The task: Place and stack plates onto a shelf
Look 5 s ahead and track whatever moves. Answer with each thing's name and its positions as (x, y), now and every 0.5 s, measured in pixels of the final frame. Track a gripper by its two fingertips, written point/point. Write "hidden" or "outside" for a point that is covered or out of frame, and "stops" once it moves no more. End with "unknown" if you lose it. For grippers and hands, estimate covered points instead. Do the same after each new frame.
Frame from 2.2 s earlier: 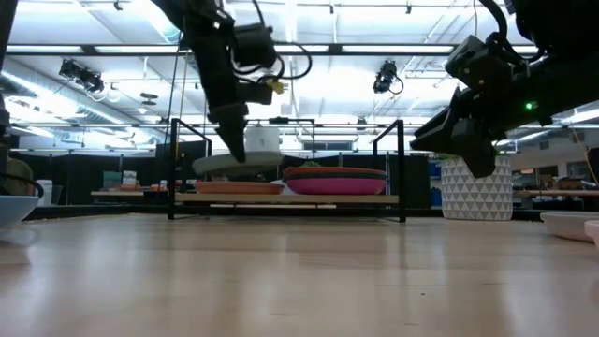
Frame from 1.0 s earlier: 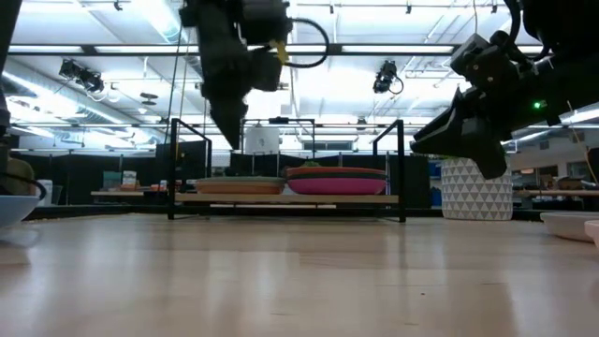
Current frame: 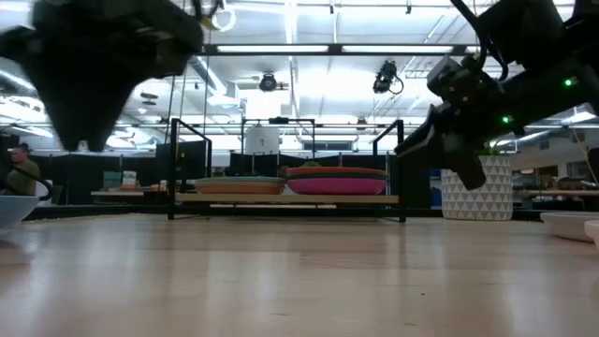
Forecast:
blue plate: (0, 212) (0, 212) (42, 196) (146, 159) (251, 121) (293, 127) (317, 137) (329, 148) (337, 161) (336, 170) (336, 169)
robot's left gripper: (75, 154)/(97, 154) outside outside (162, 129)/(163, 129) (271, 109)/(271, 109) (283, 130)/(283, 130) (313, 130)/(313, 130) (301, 155)/(301, 155) (301, 159)/(300, 159) (309, 150)/(304, 154) (297, 157)/(295, 158)
robot's right gripper: (394, 161)/(395, 152) (393, 162)/(392, 153) (393, 166)/(392, 157) (393, 166)/(391, 157) (396, 169)/(394, 160) (408, 182)/(405, 173) (425, 190)/(420, 181) (424, 172)/(419, 166) (421, 159)/(418, 154) (409, 151)/(408, 145) (410, 153)/(409, 147)

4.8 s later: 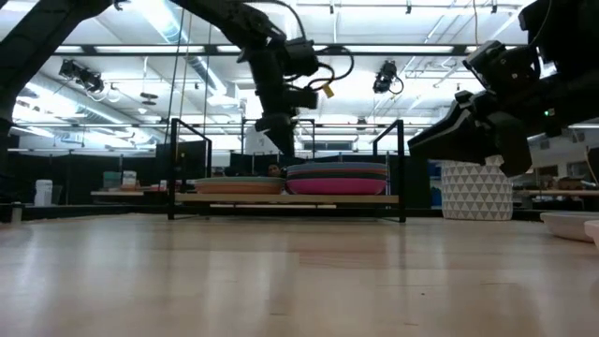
beige plate: (597, 227) (597, 227) (597, 227) (597, 227) (597, 227) (597, 227) (597, 227) (588, 228) (515, 228) (504, 228) (481, 229)
robot's left gripper: (293, 156)/(292, 158) (310, 152)/(305, 152) (295, 167)/(289, 166) (264, 203)/(263, 203) (258, 155)/(257, 155) (244, 146)/(243, 147) (229, 102)/(228, 102) (218, 98)/(218, 98) stops
robot's right gripper: (409, 151)/(408, 145) (412, 159)/(411, 154) (416, 174)/(411, 169) (534, 171)/(516, 171) (567, 196)/(546, 194) (558, 212)/(540, 211) (546, 193)/(534, 194) outside/(591, 233) (425, 202)/(416, 200) (531, 197)/(521, 195) (540, 227)/(531, 226)

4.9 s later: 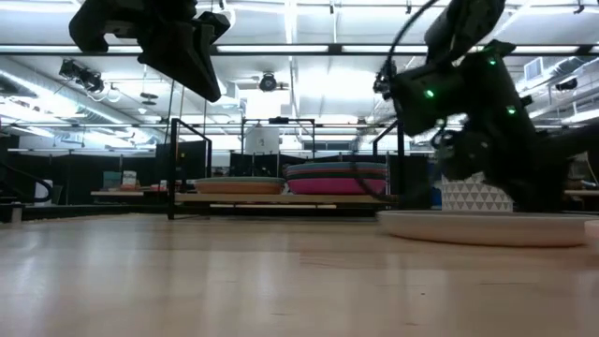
beige plate: (491, 228) (416, 230) (387, 230) (389, 229) (347, 193) (275, 133) (262, 152) (249, 170) (244, 178) stops
robot's left gripper: (219, 99)/(218, 99) (212, 111)/(211, 111) (280, 161)/(266, 167) (311, 220)/(291, 236) (273, 220)/(273, 221) (264, 128)/(264, 128) (245, 165)/(245, 165) (249, 180)/(249, 181) (275, 154)/(278, 156) (277, 156)/(279, 159) (271, 175)/(274, 179)
robot's right gripper: (559, 226)/(548, 225) (470, 188)/(461, 190) (463, 147)/(457, 149) (459, 153)/(454, 155) (460, 152)/(454, 154) (458, 151)/(452, 153) (452, 149)/(447, 151) (454, 147)/(448, 149) (451, 146)/(445, 148) (455, 144)/(449, 146) (457, 142)/(450, 144)

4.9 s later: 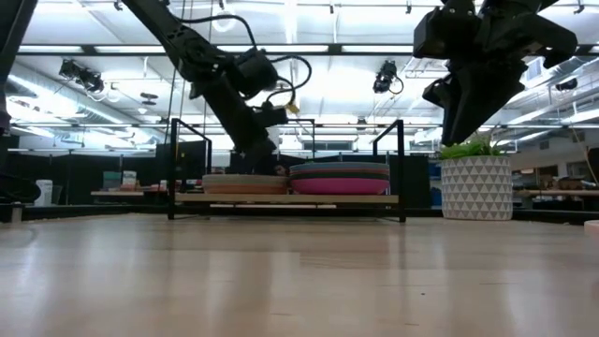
peach plate: (597, 240) (597, 240) (597, 240) (597, 240) (560, 233) (554, 233) (550, 232) (566, 233) (590, 234) (597, 233) (597, 232)
robot's left gripper: (273, 175)/(276, 179) (284, 150)/(282, 152) (269, 162)/(262, 164) (262, 166)/(254, 168) (281, 152)/(274, 155) (366, 143)/(361, 148) (387, 166)/(378, 174) (339, 153)/(331, 158) (291, 108)/(287, 111) (271, 97)/(269, 99) (270, 98)/(268, 101)
robot's right gripper: (456, 142)/(449, 144) (462, 141)/(454, 143) (578, 149)/(558, 155) outside (477, 189)/(465, 176) (496, 164)/(487, 158) outside/(567, 195) outside outside outside outside

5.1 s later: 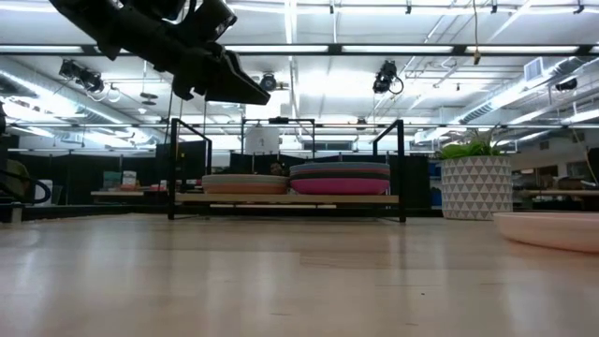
peach plate: (597, 232) (597, 232) (597, 231) (584, 230) (527, 211) (449, 183) (407, 168) (393, 144) (374, 116) (364, 111) (340, 100)
robot's left gripper: (270, 98)/(268, 100) (266, 78)/(265, 81) (258, 78)/(256, 80) (243, 72)/(241, 70) (222, 71)/(222, 70) (228, 93)/(222, 95) (260, 105)/(252, 113) (274, 79)/(260, 83) (319, 100)/(305, 119) (311, 119)/(307, 124) (305, 122)/(302, 126)
robot's right gripper: outside outside outside outside outside (509, 176)/(507, 176) (480, 170)/(478, 170) (460, 132)/(458, 132) (448, 102)/(446, 102) (440, 85)/(438, 86) (438, 27)/(422, 39)

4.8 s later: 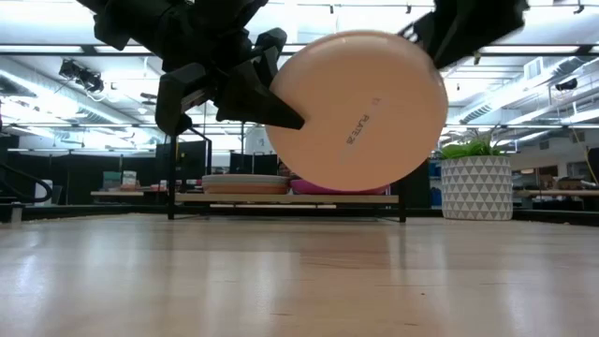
peach plate: (356, 110) (317, 84) (288, 94) (265, 127) (250, 153) (247, 166) (246, 172) (246, 172) (246, 173) stops
robot's left gripper: (307, 119)/(304, 123) (280, 91)/(277, 94) (259, 113)/(258, 116) (242, 134)/(241, 138) (238, 146)/(237, 150) (243, 152)/(241, 163) (250, 128)/(251, 134) (248, 164)/(251, 168) (256, 150)/(260, 155) (256, 139)/(259, 147) (264, 111)/(267, 113)
robot's right gripper: (440, 67)/(426, 73) (459, 23)/(443, 38) (480, 76)/(461, 89) (489, 98)/(469, 109) (486, 93)/(465, 104) (486, 93)/(465, 103) (487, 93)/(466, 103) (494, 110)/(472, 118) (494, 106)/(472, 115) (494, 101)/(472, 111) (496, 96)/(473, 106)

